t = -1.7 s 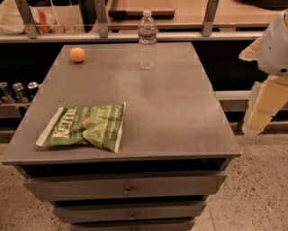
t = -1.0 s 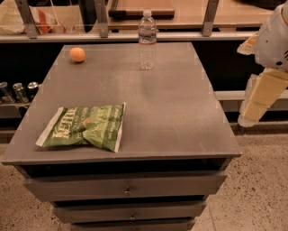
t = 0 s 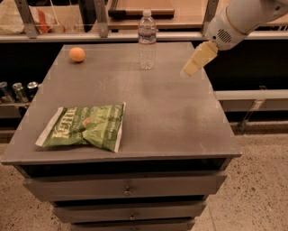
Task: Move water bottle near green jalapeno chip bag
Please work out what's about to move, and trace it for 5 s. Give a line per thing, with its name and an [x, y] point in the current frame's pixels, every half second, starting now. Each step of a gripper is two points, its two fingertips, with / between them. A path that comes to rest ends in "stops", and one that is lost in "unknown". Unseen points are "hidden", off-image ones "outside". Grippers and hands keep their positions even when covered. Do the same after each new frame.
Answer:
clear plastic water bottle: [147, 41] [147, 41] [147, 41] [147, 41] [147, 41] [147, 41] [147, 41] [146, 41] [143, 41] [143, 37] [138, 29]
robot gripper with tan fingers: [184, 74]/[203, 33] [177, 69]/[203, 31] [160, 67]/[188, 32] [141, 65]/[167, 33] [131, 60]/[155, 32] [123, 56]/[148, 30] [123, 50]/[147, 28] [127, 44]/[148, 30] [134, 40]/[148, 34] [136, 37]/[148, 31] [132, 30]/[143, 23]

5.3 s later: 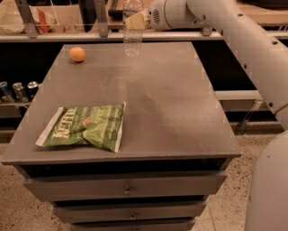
clear plastic water bottle: [133, 22] [122, 19] [116, 22] [111, 28] [107, 35] [101, 48] [95, 61] [94, 68] [93, 72] [94, 74] [95, 77]
robot gripper with tan fingers: [126, 23]/[137, 17] [116, 22]/[126, 13] [110, 26]/[119, 16] [106, 32]/[115, 21] [102, 38]/[111, 27] [96, 52]/[105, 39] [91, 66]/[99, 52] [89, 73]/[98, 58] [89, 78]/[98, 63] [90, 80]/[99, 65] [91, 83]/[100, 67]

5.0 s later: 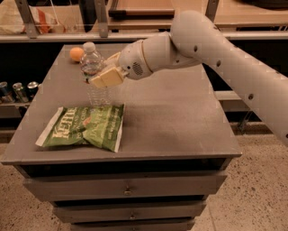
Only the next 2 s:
robot gripper with tan fingers: [91, 83]/[100, 67] [91, 88]/[103, 62] [101, 93]/[114, 56] [118, 96]/[127, 53] [141, 99]/[140, 53]

